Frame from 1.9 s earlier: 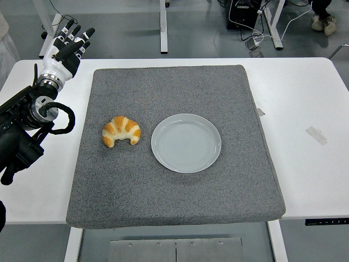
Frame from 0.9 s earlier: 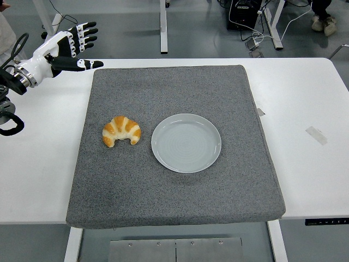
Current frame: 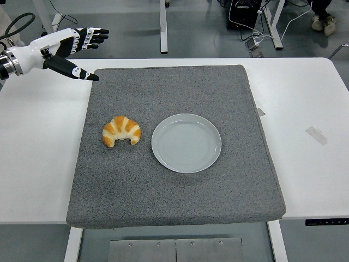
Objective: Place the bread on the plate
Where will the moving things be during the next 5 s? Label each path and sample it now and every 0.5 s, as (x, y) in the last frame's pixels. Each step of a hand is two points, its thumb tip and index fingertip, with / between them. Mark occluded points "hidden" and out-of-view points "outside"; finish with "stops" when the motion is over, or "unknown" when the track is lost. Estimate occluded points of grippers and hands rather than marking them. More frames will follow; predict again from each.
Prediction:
golden croissant: (122, 130) (122, 130) (122, 130) (122, 130) (122, 130) (122, 130) (122, 131) (122, 129) (129, 112) (159, 93) (192, 93)
white and black robot hand: (98, 79)/(109, 32) (104, 89)/(118, 43) (94, 122)/(121, 83) (109, 127)/(139, 91) (115, 138)/(145, 105) (117, 142)/(147, 111) (117, 143)/(144, 117) (121, 137)/(138, 124) (129, 120)/(146, 105) (160, 101)/(175, 82) (192, 101)/(208, 82)

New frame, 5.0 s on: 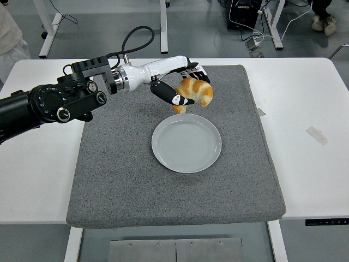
golden croissant: (193, 93) (201, 115) (194, 128) (184, 129) (181, 133) (181, 134) (184, 134) (189, 132) stops
white and black robot hand: (194, 102)/(209, 82) (202, 123)/(220, 107) (194, 137)/(213, 124) (184, 137)/(202, 126) (181, 141)/(199, 130) (182, 142)/(199, 131) (183, 143)/(204, 127) (183, 143)/(214, 107) (196, 119)/(217, 76) (187, 88)/(197, 39) (153, 65)/(148, 21)

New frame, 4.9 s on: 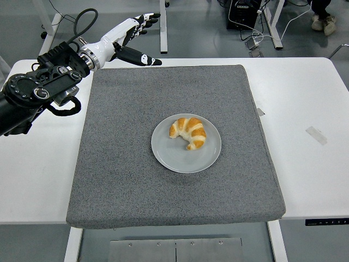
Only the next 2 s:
white and black robot hand: (161, 63)/(160, 15) (128, 70)/(116, 36) (102, 64)/(83, 44) (113, 44)/(94, 31) (113, 33)/(94, 20)

